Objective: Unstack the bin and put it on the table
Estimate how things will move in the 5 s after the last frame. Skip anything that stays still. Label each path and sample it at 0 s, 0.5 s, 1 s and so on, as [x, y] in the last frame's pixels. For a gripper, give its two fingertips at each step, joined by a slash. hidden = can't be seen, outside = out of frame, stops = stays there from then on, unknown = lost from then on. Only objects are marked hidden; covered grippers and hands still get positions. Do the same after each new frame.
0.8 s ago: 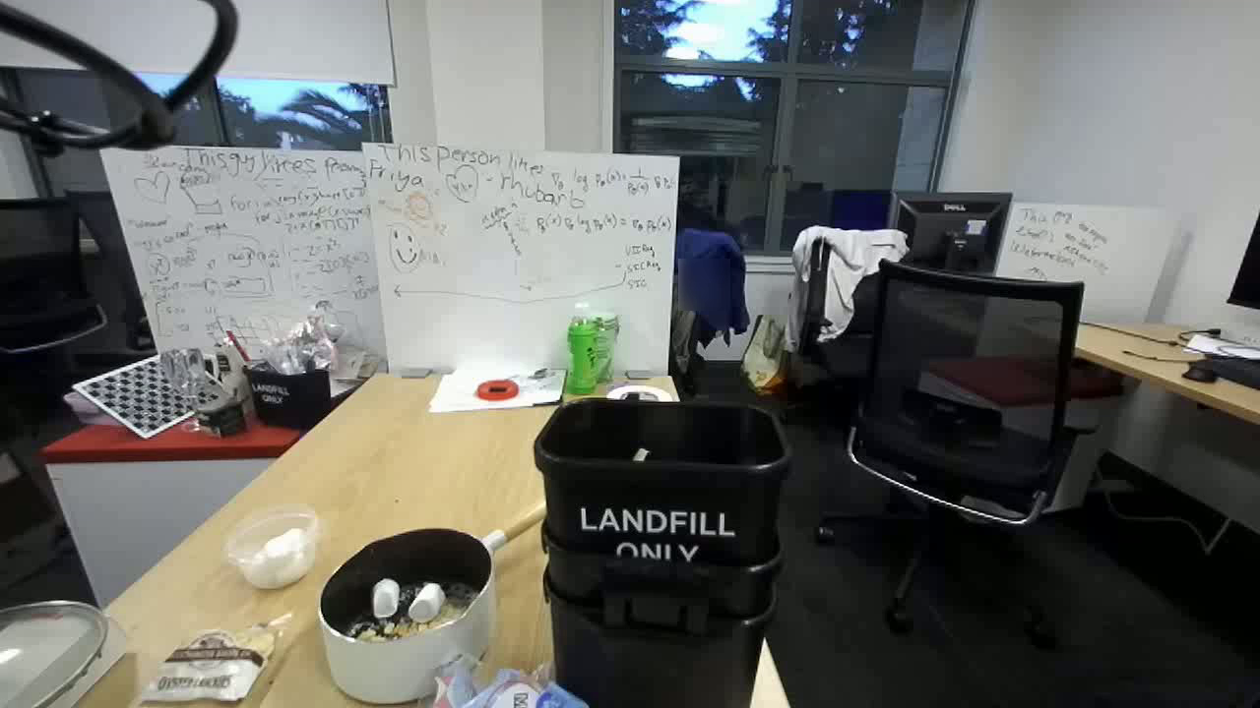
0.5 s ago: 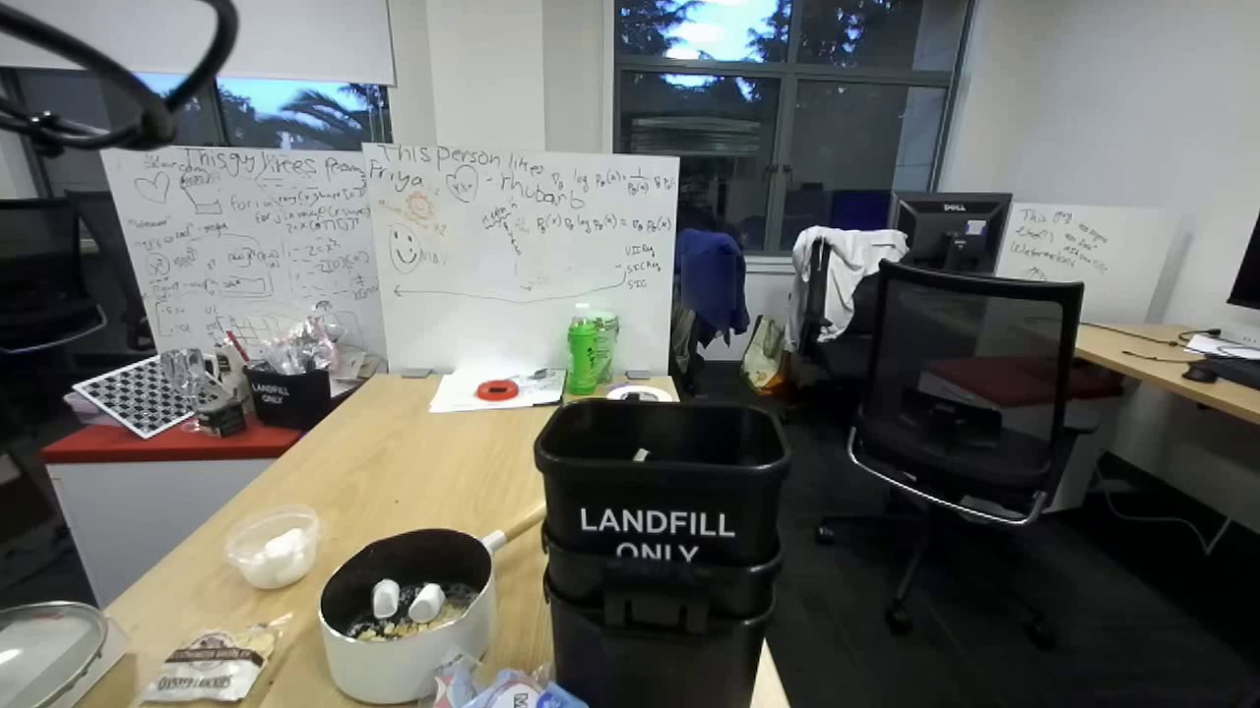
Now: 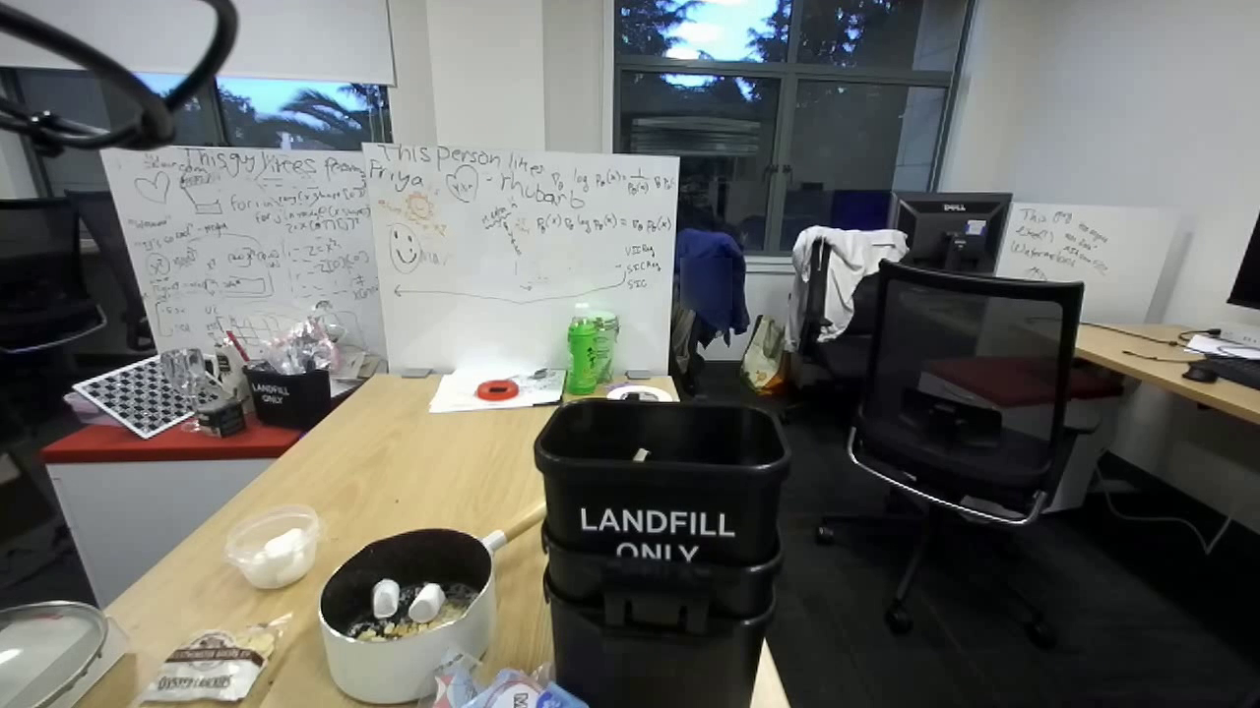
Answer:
black bin labeled LANDFILL ONLY: [661, 511] [661, 511] [661, 511] [661, 511] [661, 511] [661, 511] [661, 511] [661, 511] [672, 503] [685, 484] [666, 388]
black robot gripper: outside outside [157, 450]/[130, 358] [314, 434]/[306, 348] [404, 430]/[409, 349] [445, 451]/[472, 359] [493, 497]/[551, 399] [538, 512]/[596, 444] [569, 482]/[592, 461] [575, 455]/[587, 445] [548, 366]/[560, 356]

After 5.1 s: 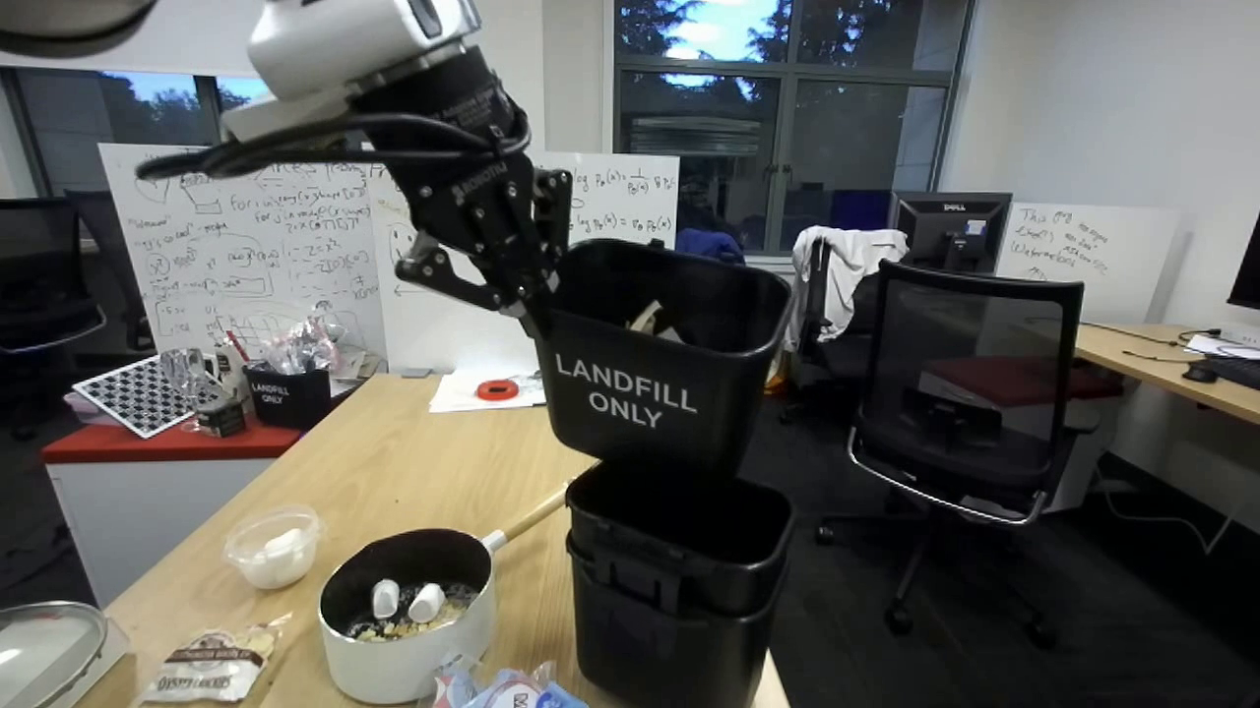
black bin labeled LANDFILL ONLY: [659, 358] [497, 312] [354, 313] [189, 335] [67, 380] [103, 414] [150, 446] [289, 455] [311, 460] stops
black robot gripper: [539, 338]/[551, 328] [379, 297]/[390, 287] [252, 319]/[264, 307] [98, 354]/[106, 340] outside outside [98, 448]/[108, 439] [253, 462]/[263, 452] [268, 458]/[280, 446] [252, 434]/[269, 422] [237, 409]/[258, 397]

